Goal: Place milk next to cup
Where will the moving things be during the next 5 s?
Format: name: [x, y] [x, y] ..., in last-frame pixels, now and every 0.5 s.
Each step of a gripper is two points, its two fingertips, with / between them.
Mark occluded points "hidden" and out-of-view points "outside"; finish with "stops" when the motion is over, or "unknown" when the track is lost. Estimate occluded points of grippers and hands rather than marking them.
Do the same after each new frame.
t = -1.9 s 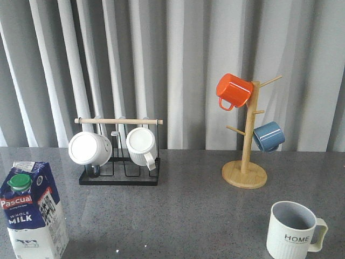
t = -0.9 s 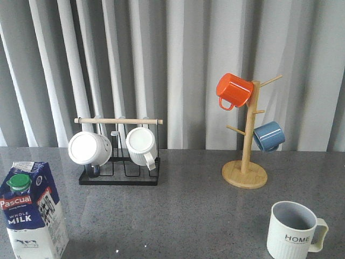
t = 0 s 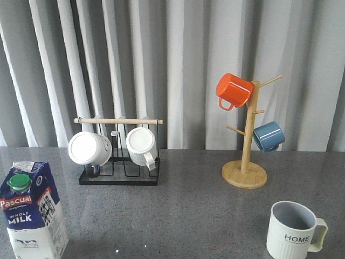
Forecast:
white HOME mug: [295, 231] [295, 231] [295, 231] [295, 231] [295, 231] [295, 231] [295, 231] [295, 231] [295, 231] [295, 229] [291, 219]
robot's right gripper: outside outside outside [340, 252]/outside [332, 250]/outside [326, 248]/outside [333, 249]/outside [328, 244]/outside [326, 238]/outside [325, 235]/[333, 235] [315, 220]/[317, 220]

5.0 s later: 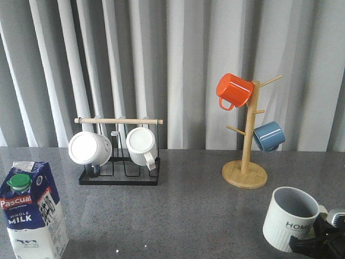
white HOME mug: [293, 220] [235, 212] [208, 223] [198, 227] stops
robot's right gripper: [317, 221]/[318, 221] [256, 205]/[257, 204] [221, 221]/[222, 220] [221, 223]/[222, 223] [216, 227]/[226, 225] [235, 228]/[248, 225] [261, 223]/[274, 219] [305, 209]/[313, 207] outside stops

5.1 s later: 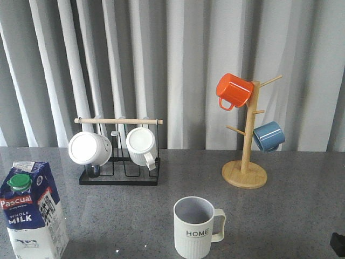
blue and white milk carton: [34, 212] [34, 212] [34, 212] [34, 212] [34, 212] [34, 212] [34, 212] [37, 212] [37, 210] [52, 177] [78, 158]
robot's left gripper: outside outside outside/[22, 194] outside/[34, 185] outside/[37, 185] outside/[34, 183] outside/[38, 188] [20, 188]/[39, 187] [20, 187]/[38, 185] [16, 156]/[36, 155] [59, 124]/[78, 124]

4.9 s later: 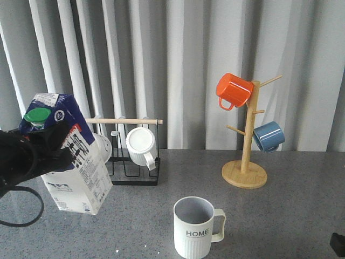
blue and white milk carton: [66, 154] [115, 173] [137, 187] [139, 194] [142, 203] [144, 206] stops
robot's left gripper: [47, 124]/[65, 124] [103, 147]/[121, 149] [127, 157]/[145, 158] [124, 168]/[142, 168] [131, 179]/[148, 178] [133, 180]/[150, 180] [133, 180]/[151, 180] [133, 180]/[152, 180] [131, 183]/[166, 185] [104, 117]/[141, 118] [66, 94]/[66, 94]

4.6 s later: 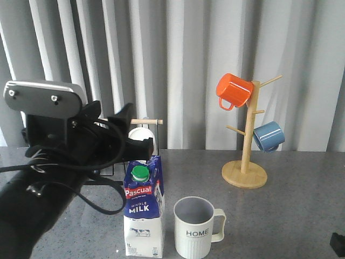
robot's left gripper: [100, 104]/[127, 107] [61, 97]/[61, 97] [71, 95]/[71, 95] [56, 99]/[56, 99] outside outside stops

